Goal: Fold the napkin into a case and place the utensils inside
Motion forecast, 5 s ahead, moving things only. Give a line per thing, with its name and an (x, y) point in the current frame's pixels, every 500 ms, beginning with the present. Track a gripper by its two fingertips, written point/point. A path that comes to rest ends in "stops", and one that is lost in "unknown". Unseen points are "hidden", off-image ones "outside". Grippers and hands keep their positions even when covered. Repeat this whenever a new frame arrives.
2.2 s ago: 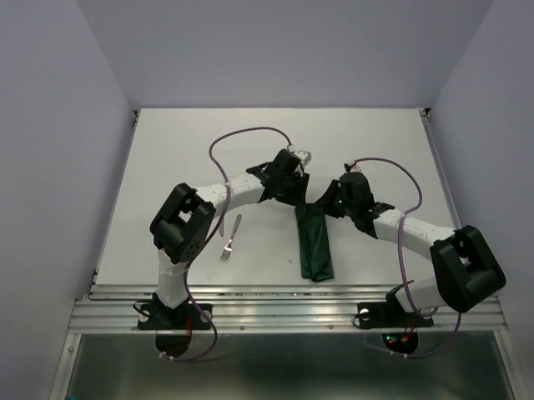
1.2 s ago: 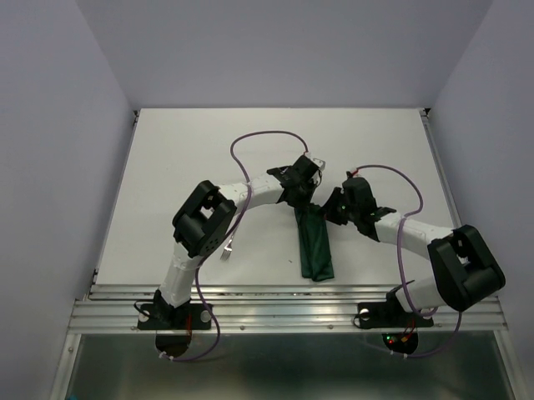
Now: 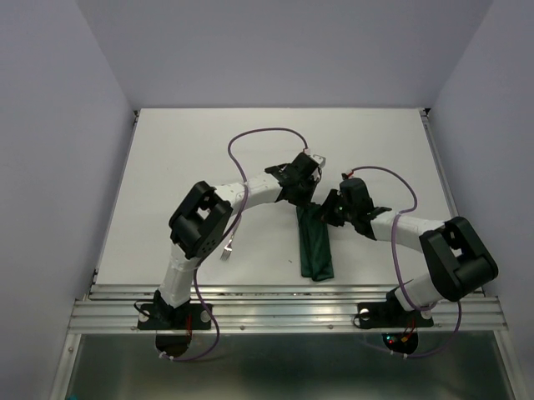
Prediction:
robot's right gripper: (312, 216)/(313, 216) (312, 216)/(312, 216) (311, 216)/(312, 216) (308, 217)/(308, 217) (305, 212)/(306, 212) (304, 210)/(304, 210) (301, 212)/(301, 212) (300, 210)/(300, 210) (304, 207)/(305, 208) (308, 211)/(309, 212) (301, 211)/(301, 211)

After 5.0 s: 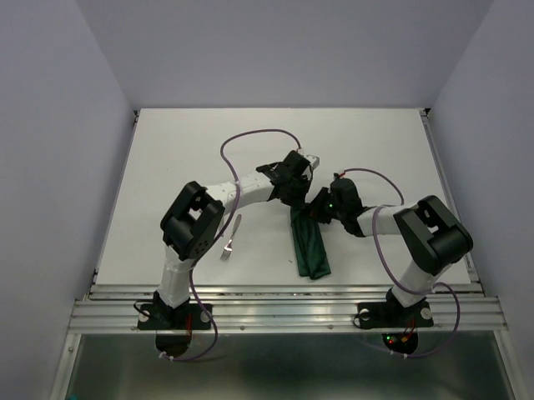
robot's right gripper: (301, 211)/(301, 211) (302, 212)/(302, 212) (304, 224)/(305, 224) (299, 224)/(303, 224) (297, 222)/(299, 222) (300, 222)/(300, 222) (300, 222)/(300, 222) (299, 220)/(299, 220) (298, 220)/(298, 220) (297, 218)/(297, 218) (293, 221)/(293, 221)

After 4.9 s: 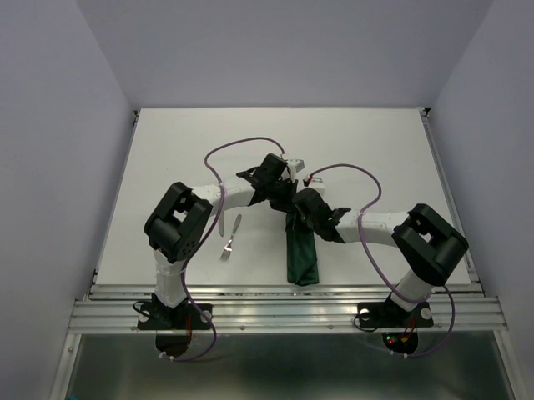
robot's left gripper: (298, 213)/(298, 213) (298, 213)/(298, 213) (299, 215)/(299, 215) (299, 215)/(299, 215) (298, 215)/(298, 215) (280, 210)/(302, 214) (265, 230)/(276, 231) (288, 258)/(288, 258) (293, 267)/(293, 267) stops
robot's right gripper: (294, 220)/(294, 220) (291, 218)/(299, 218) (293, 241)/(302, 240) (294, 259)/(303, 258) (300, 258)/(300, 258) (299, 258)/(299, 258) (300, 257)/(300, 257) (299, 257)/(299, 257) (300, 257)/(300, 257) (295, 253)/(295, 253) (294, 253)/(294, 253)

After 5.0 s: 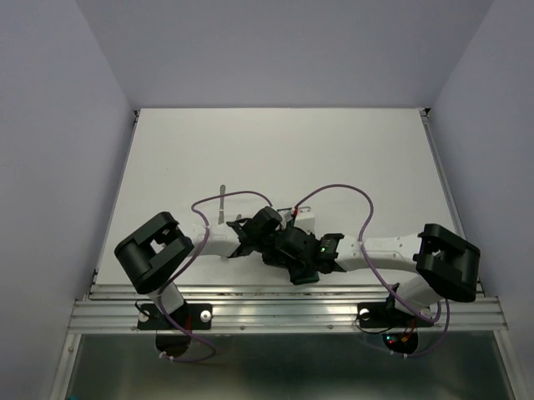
robot's left gripper: (294, 267)/(294, 267) (288, 263)/(288, 263) (285, 241)/(285, 241) (276, 248)/(294, 248) (283, 255)/(287, 255) (285, 254)/(286, 254) (272, 244)/(279, 243) (263, 236)/(270, 235) (259, 238)/(265, 237) (258, 237)/(265, 236) (267, 221)/(274, 220)
robot's right gripper: (294, 253)/(294, 253) (292, 241)/(302, 241) (311, 250)/(311, 250) (310, 257)/(312, 257) (309, 258)/(311, 258) (302, 254)/(304, 254) (289, 258)/(298, 257) (280, 262)/(292, 259) (289, 257)/(289, 257) (299, 255)/(304, 253) (302, 234)/(310, 233)

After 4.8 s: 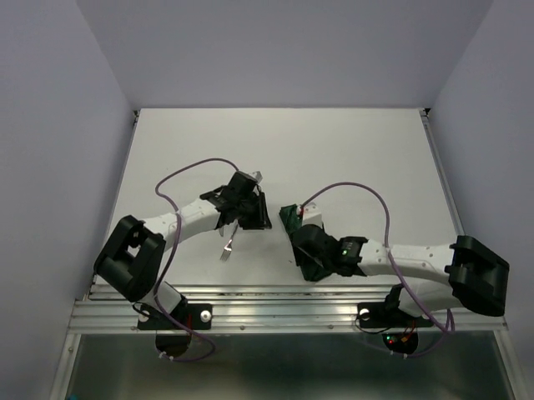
robot's left gripper: (264, 227)/(271, 226) (277, 212)/(283, 212) (283, 215)/(288, 215) (287, 214)/(289, 214) (287, 215)/(287, 215) (287, 215)/(287, 215) (288, 214)/(288, 214) (288, 214)/(288, 214) stops
robot's right gripper: (294, 250)/(308, 245) (301, 219)/(302, 219) (295, 219)/(297, 219) (295, 217)/(297, 217) (289, 214)/(291, 214) (289, 216)/(290, 217) (288, 217)/(288, 217) (286, 214)/(286, 214) (288, 210)/(292, 211) (293, 209)/(293, 209) (290, 213)/(290, 213)

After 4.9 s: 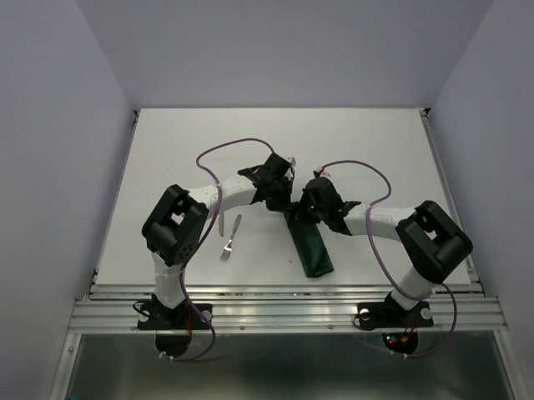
dark green napkin: (309, 239) (307, 238) (307, 238) (307, 238) (307, 238) (307, 238) (307, 238) (298, 239) (284, 241) (274, 239) (267, 235)
robot's left gripper: (291, 212)/(291, 212) (291, 212)/(291, 212) (289, 208)/(294, 208) (276, 207)/(295, 208) (246, 195)/(265, 193) (235, 201)/(254, 198) (234, 201)/(253, 198) (231, 200)/(250, 197) (224, 199)/(243, 195) (210, 195)/(229, 190) (209, 196)/(228, 191)
robot's right gripper: (291, 213)/(291, 213) (288, 212)/(288, 212) (293, 202)/(293, 202) (307, 215)/(310, 216) (292, 230)/(306, 228) (288, 229)/(299, 226) (294, 229)/(297, 228) (289, 231)/(289, 231) (274, 233)/(274, 233) (263, 225)/(263, 225) (253, 219)/(253, 219)

